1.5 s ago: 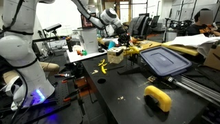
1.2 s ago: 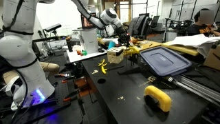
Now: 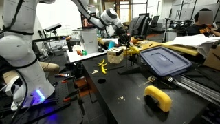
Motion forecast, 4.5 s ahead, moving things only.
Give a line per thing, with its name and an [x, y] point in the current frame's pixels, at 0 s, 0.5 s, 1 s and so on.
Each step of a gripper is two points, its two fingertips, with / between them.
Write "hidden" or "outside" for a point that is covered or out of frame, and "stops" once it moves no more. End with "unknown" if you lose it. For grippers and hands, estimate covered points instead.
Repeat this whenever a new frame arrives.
gripper: [129, 47]/[130, 47] [129, 50]/[130, 49] [128, 51]/[132, 49] [126, 51]/[133, 47] [125, 46]/[131, 43] [121, 38]/[124, 36] [115, 34]/[116, 32] [109, 27]/[106, 27] [107, 23]/[102, 23] [107, 22]/[102, 23]

